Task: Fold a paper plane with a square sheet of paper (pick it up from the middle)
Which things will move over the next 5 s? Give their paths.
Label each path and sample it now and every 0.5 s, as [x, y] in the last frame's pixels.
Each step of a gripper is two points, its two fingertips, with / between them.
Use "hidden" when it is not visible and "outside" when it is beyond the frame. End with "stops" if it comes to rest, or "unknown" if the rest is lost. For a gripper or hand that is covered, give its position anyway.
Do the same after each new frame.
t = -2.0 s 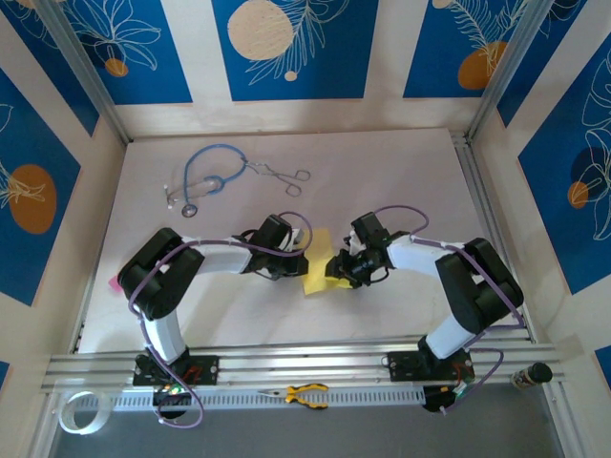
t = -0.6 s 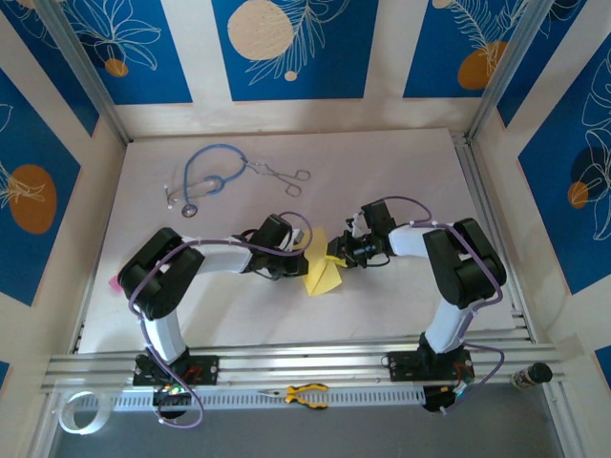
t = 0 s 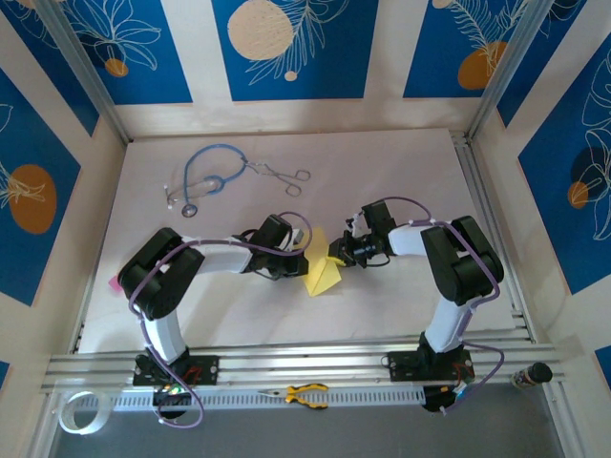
yellow folded paper: [320, 261] [325, 253] [335, 255] [346, 256] [333, 260] [321, 263] stops
robot's left gripper: [306, 271]/[307, 271] [301, 258]/[309, 257] [278, 243]/[290, 241] [251, 241]/[264, 237] [239, 244]/[253, 239] [264, 248]/[275, 245] [287, 256]/[296, 252] [293, 260]/[302, 256] [300, 263]/[308, 260] stops
robot's right gripper: [327, 257]/[329, 258] [336, 247]/[336, 248] [360, 223]/[361, 223] [345, 246]/[346, 246] [310, 264]/[315, 262] [333, 246]/[336, 247] [335, 256]/[335, 256] [335, 267]/[335, 267] stops

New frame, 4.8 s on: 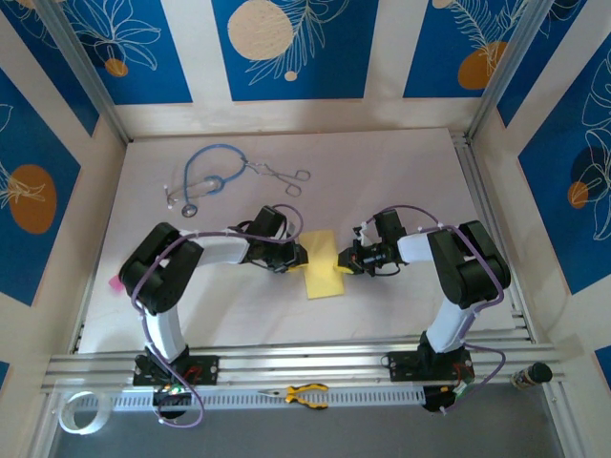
robot's left gripper: [302, 267]/[308, 264] [305, 266]/[308, 265] [306, 263]/[306, 263] [307, 259]/[308, 259] [307, 261]/[308, 261] [307, 261]/[308, 261] [307, 260]/[308, 260] [307, 260]/[308, 260] [294, 263]/[302, 258] [297, 236]/[304, 233] [310, 245]/[311, 245]
robot's right gripper: [335, 267]/[336, 267] [335, 267]/[336, 267] [331, 260]/[337, 263] [307, 294]/[315, 283] [307, 297]/[315, 283] [310, 292]/[317, 281] [313, 288]/[317, 281] [317, 283]/[318, 281] [317, 285]/[318, 284] [314, 289]/[314, 289] [310, 292]/[310, 291]

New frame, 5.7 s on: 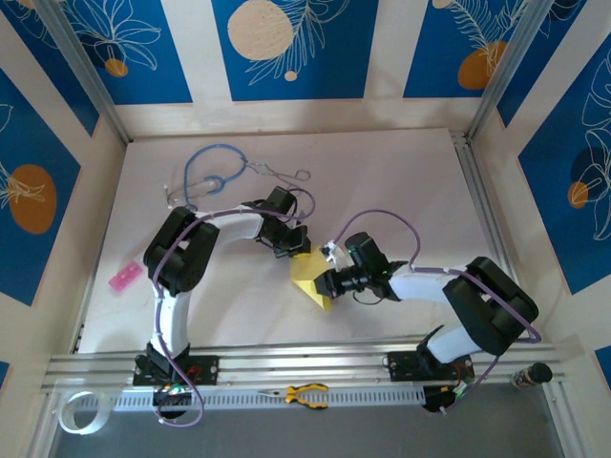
robot's left gripper: [309, 255]/[309, 255] [309, 255]/[309, 255] [309, 255]/[309, 255] [309, 255]/[309, 255] [309, 255]/[309, 255] [309, 255]/[310, 255] [309, 255]/[310, 255] [309, 255]/[310, 255] [309, 255]/[310, 255] [299, 236]/[307, 234] [297, 257]/[298, 257]

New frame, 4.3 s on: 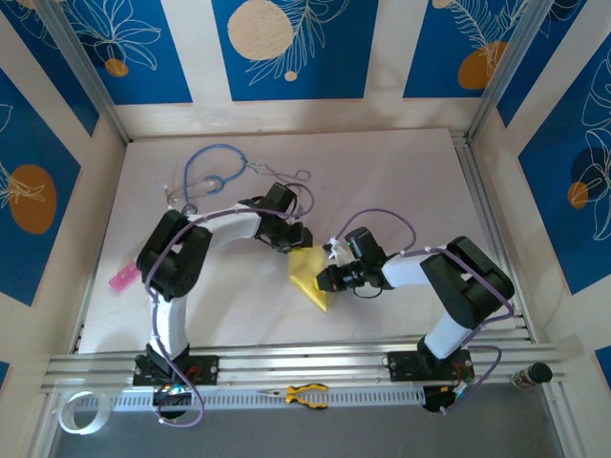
robot's left gripper: [303, 249]/[310, 247] [296, 248]/[298, 248] [306, 270]/[306, 270] [306, 289]/[306, 289] [308, 283]/[309, 282] [303, 288]/[305, 288] stops
robot's right gripper: [316, 284]/[316, 284] [316, 283]/[316, 283] [316, 282]/[316, 282] [316, 282]/[316, 282] [316, 282]/[316, 282] [316, 282]/[316, 282] [316, 263]/[322, 262] [311, 297]/[311, 297] [313, 301]/[313, 301] stops

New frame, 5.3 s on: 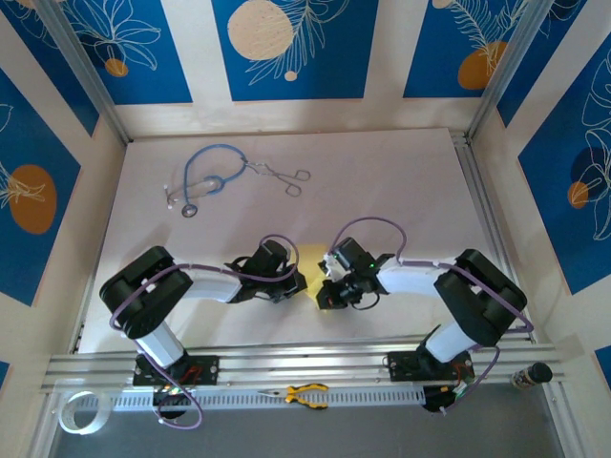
robot's left gripper: [305, 288]/[306, 287] [305, 287]/[306, 287] [305, 281]/[306, 281] [305, 281]/[307, 279] [311, 278]/[313, 277] [311, 279]/[313, 278] [301, 271]/[303, 270] [287, 264]/[289, 263] [302, 263]/[305, 262] [306, 276]/[308, 275] [307, 275]/[308, 275]
robot's right gripper: [320, 306]/[320, 306] [328, 311]/[328, 311] [321, 288]/[321, 288] [321, 293]/[321, 293] [321, 293]/[321, 293] [321, 293]/[321, 293] [320, 294]/[321, 294] [320, 293]/[321, 293] [320, 293]/[321, 293] [320, 293]/[321, 293] [313, 289]/[313, 289]

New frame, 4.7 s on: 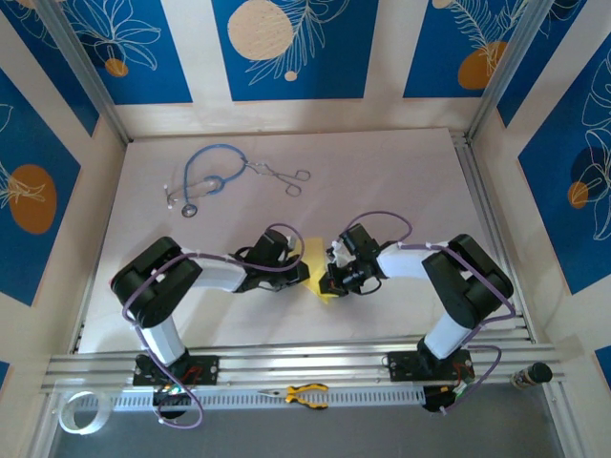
robot's left gripper: [306, 275]/[308, 275] [307, 275]/[308, 275] [307, 275]/[308, 275] [307, 275]/[308, 274] [306, 272]/[308, 271] [291, 258]/[300, 255] [284, 261]/[291, 257] [283, 261]/[291, 256] [282, 264]/[291, 257] [285, 262]/[295, 255] [289, 261]/[298, 254]
robot's right gripper: [321, 293]/[321, 293] [309, 288]/[309, 288] [318, 297]/[318, 297] [332, 295]/[332, 295] [333, 279]/[336, 280] [323, 274]/[328, 276] [318, 269]/[323, 271] [319, 270]/[320, 270] [321, 267]/[321, 268] stops

